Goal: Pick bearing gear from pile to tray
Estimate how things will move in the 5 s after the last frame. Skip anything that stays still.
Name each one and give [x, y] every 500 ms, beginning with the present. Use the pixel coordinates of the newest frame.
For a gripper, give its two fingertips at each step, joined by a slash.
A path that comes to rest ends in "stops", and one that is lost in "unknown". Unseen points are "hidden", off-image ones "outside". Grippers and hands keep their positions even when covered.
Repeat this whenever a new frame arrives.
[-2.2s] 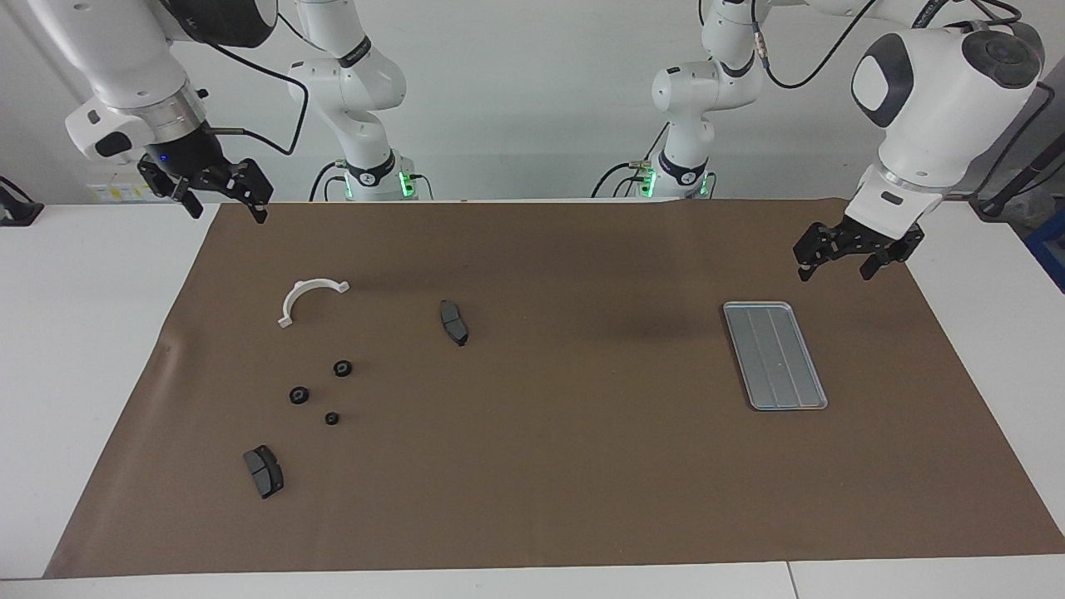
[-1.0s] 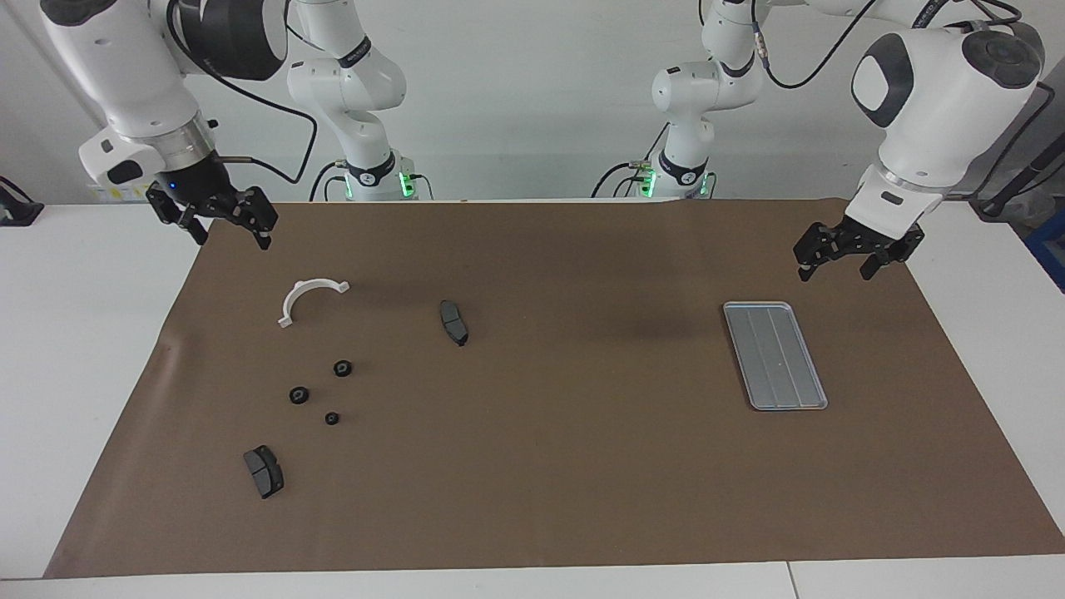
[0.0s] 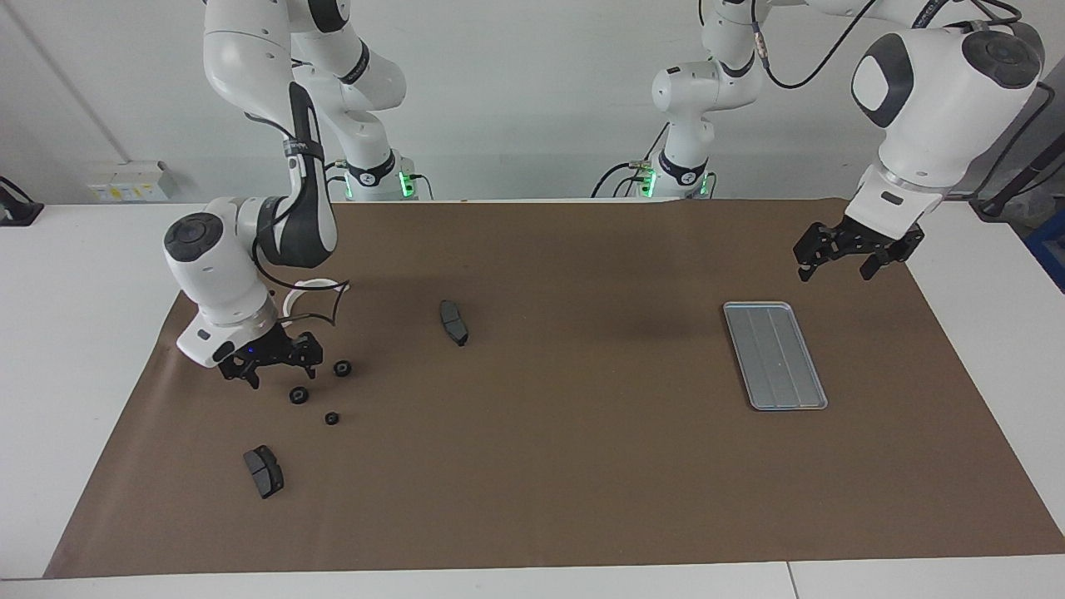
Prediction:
black bearing gear: [299, 394] [299, 394] [299, 394] [299, 394] [299, 394] [303, 390] [357, 374] [465, 349] [541, 344] [549, 341] [549, 341]
robot's right gripper: [257, 385]/[309, 376] [265, 396]/[315, 385] [273, 400]/[322, 390] [277, 402]/[316, 394] [288, 403]/[307, 398] [290, 402]/[309, 398] [343, 374]/[362, 372] [460, 354]/[479, 353] [534, 349]/[551, 350] [542, 345]/[561, 345] [516, 340]/[560, 342]

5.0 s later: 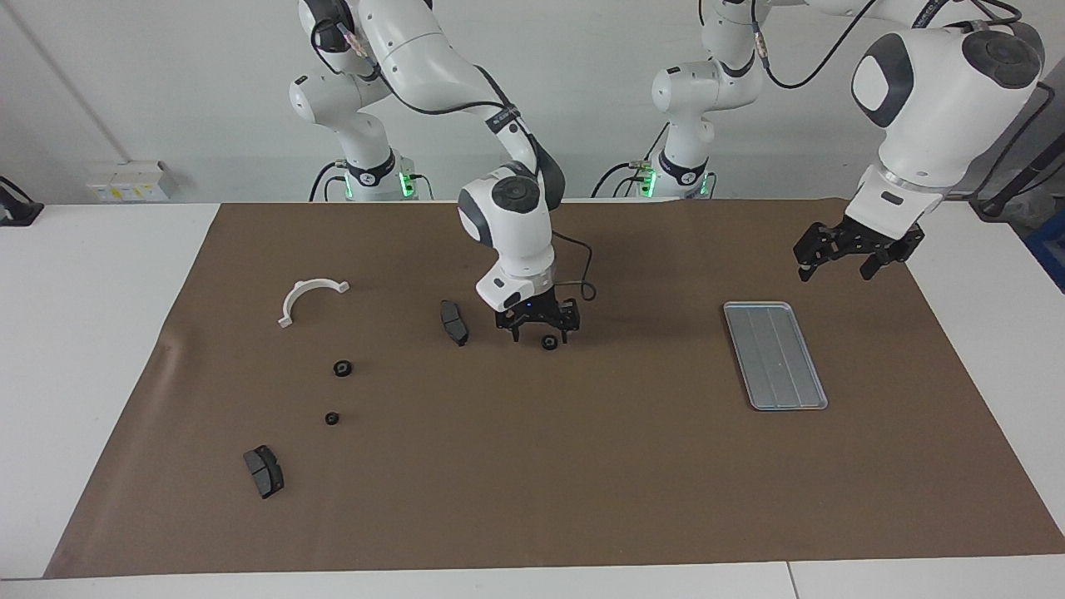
robot's left gripper: [810, 274]/[868, 272] [810, 274]/[868, 272] [810, 274]/[868, 272] [810, 274]/[868, 272] [808, 274]/[866, 271] [789, 262]/[849, 261] [677, 269]/[731, 269] [573, 289]/[621, 286] [525, 335]/[571, 329] [527, 353]/[571, 347] [526, 349]/[568, 344]
robot's right gripper: [517, 340]/[561, 342] [393, 342]/[445, 345] [309, 366]/[361, 360] [308, 370]/[356, 361] [317, 369]/[361, 360] [324, 369]/[357, 362] [326, 369]/[356, 362] [327, 369]/[356, 363] [335, 368]/[352, 364] [331, 368]/[348, 364] [325, 358]/[342, 354]

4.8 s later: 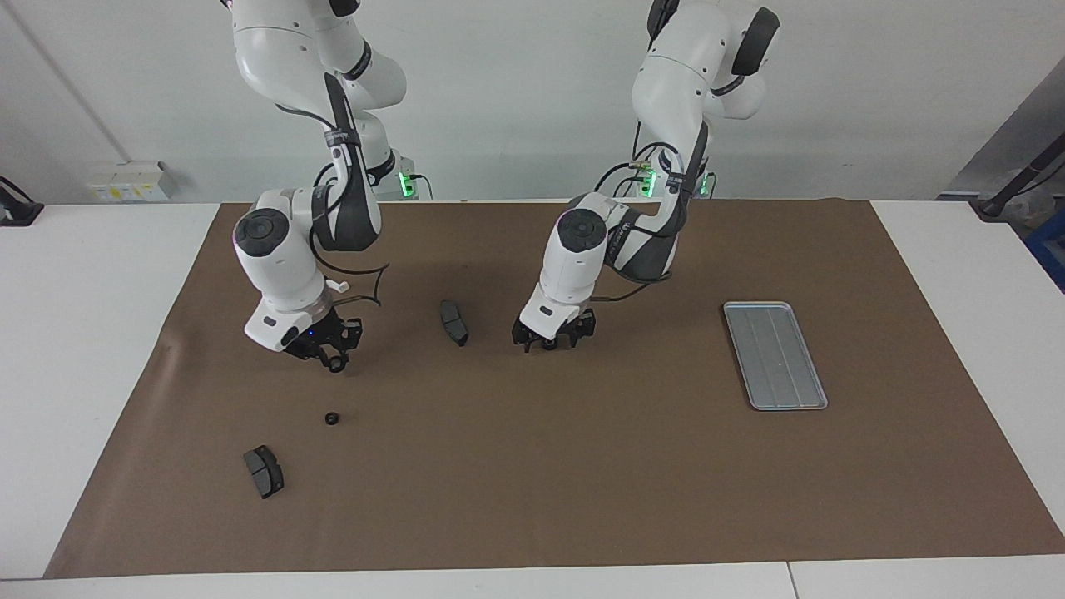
black bearing gear: [549, 341] [549, 341] [546, 341] [549, 343] [602, 354] [716, 358] [763, 354] stops
black bearing gear: [335, 363] [334, 355] [344, 348] [356, 341] [420, 339] [507, 348] [555, 346] stops
robot's left gripper: [527, 351]/[570, 345] [526, 347]/[564, 342] [536, 346]/[552, 345] [536, 346]/[553, 345] [588, 362]/[605, 360] [726, 363]/[743, 365] [761, 355]/[777, 357] [750, 347]/[782, 352] [707, 352]/[749, 352] [614, 343]/[653, 338] [546, 347]/[585, 339]
robot's right gripper: [326, 363]/[343, 359] [327, 356]/[344, 352] [334, 347]/[352, 344] [345, 338]/[363, 336] [406, 332]/[424, 332] [511, 345]/[527, 347] [555, 345]/[570, 346] [536, 346]/[567, 350] [441, 339]/[490, 345] [323, 374]/[376, 367] [306, 405]/[357, 391]

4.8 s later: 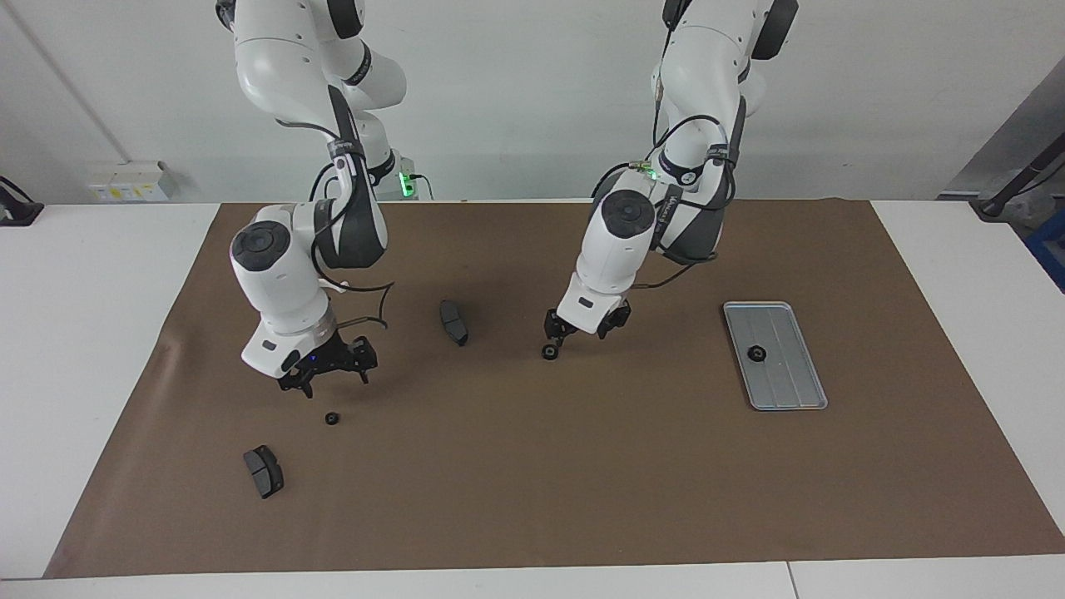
black bearing gear: [549, 351] [549, 351] [549, 351] [549, 351] [547, 351] [548, 354] [610, 357] [722, 340] [784, 334] [795, 333] [791, 340]
small black bearing gear: [331, 418] [331, 418] [331, 418] [331, 418] [331, 418] [331, 418] [333, 418] [333, 418] [366, 391] [464, 357] [540, 344]
robot's left gripper: [561, 344]/[600, 337] [536, 348]/[572, 340] [538, 362]/[570, 353] [538, 363]/[565, 356] [539, 360]/[557, 356] [540, 361]/[556, 357] [600, 367]/[617, 363] [726, 346]/[745, 347] [795, 340]/[812, 344] [794, 335]/[811, 339] [782, 334]/[810, 342]
robot's right gripper: [310, 394]/[362, 381] [306, 421]/[356, 407] [307, 424]/[356, 409] [316, 423]/[352, 412] [319, 422]/[347, 413] [323, 422]/[344, 415] [326, 421]/[341, 416] [327, 420]/[340, 417] [348, 401]/[361, 398] [453, 361]/[466, 361] [546, 346]/[558, 346]

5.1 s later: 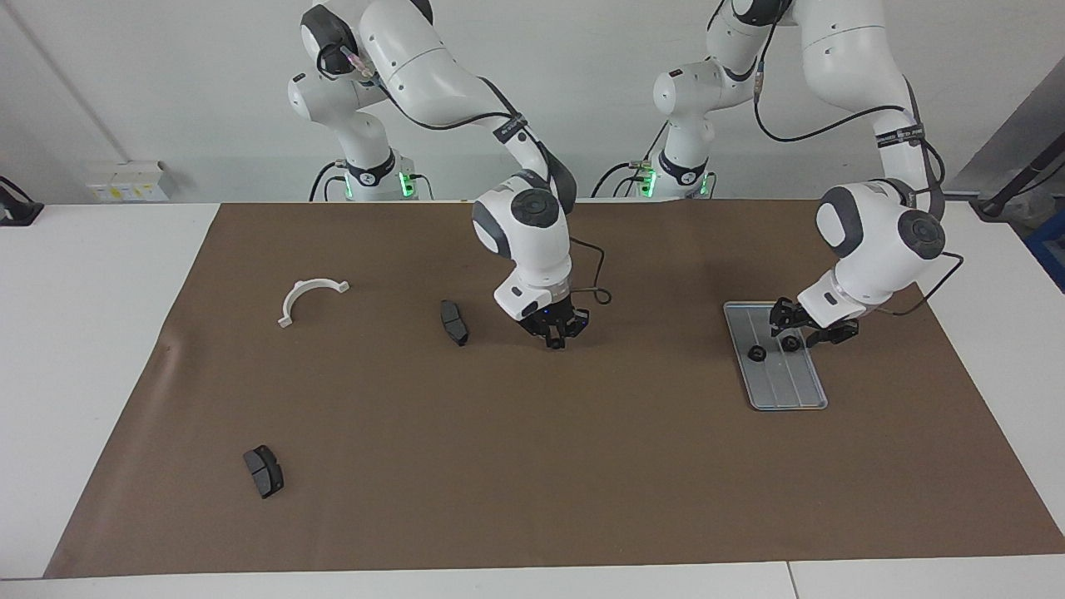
robot's left gripper: [779, 333]/[812, 343] [736, 342]/[765, 347] [649, 339]/[675, 338] [574, 342]/[595, 337] [555, 353]/[574, 348] [550, 356]/[568, 352] [546, 353]/[564, 349] [543, 350]/[561, 346] stops
robot's right gripper: [551, 346]/[563, 346] [534, 346]/[570, 348] [431, 352]/[481, 358] [322, 334]/[377, 339] [267, 281]/[327, 285] [209, 231]/[273, 233] [193, 212]/[256, 213] [193, 211]/[256, 213] [197, 212]/[260, 213] [204, 212]/[266, 212] [208, 212]/[269, 213]

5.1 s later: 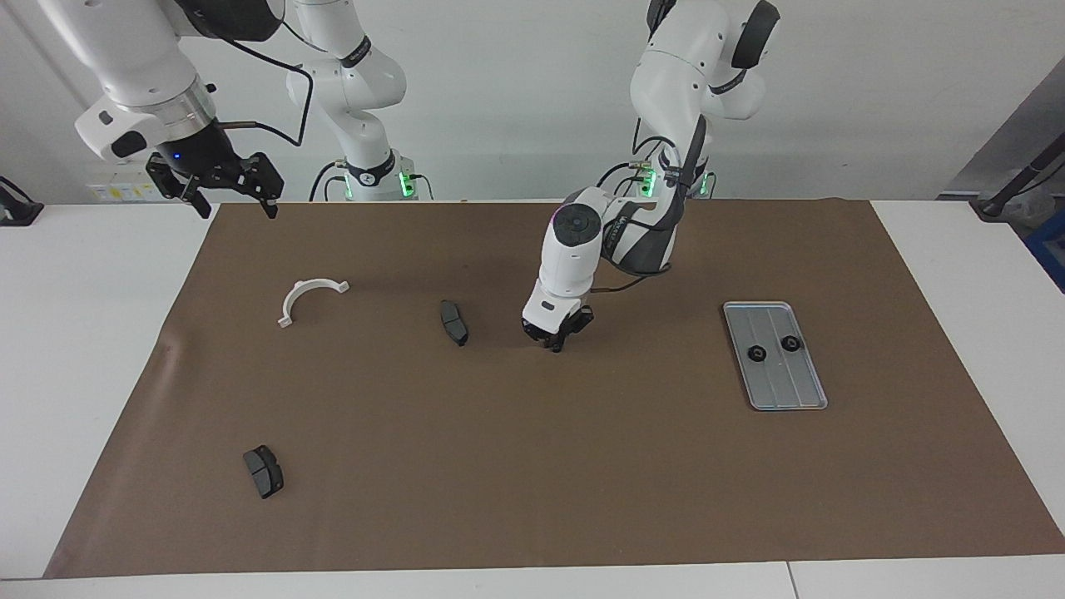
small black bearing gear: [556, 346] [556, 346] [556, 346] [558, 349] [632, 359] [743, 366] [781, 377] [787, 379] stops
robot's left gripper: [546, 346]/[559, 343] [545, 349]/[563, 345] [548, 348]/[559, 346] [551, 350]/[561, 348] [627, 360]/[639, 358] [739, 364]/[752, 366] [785, 377]/[797, 379] [785, 371]/[809, 376] [786, 321]/[838, 329] [796, 238]/[856, 244] [790, 198]/[851, 204]

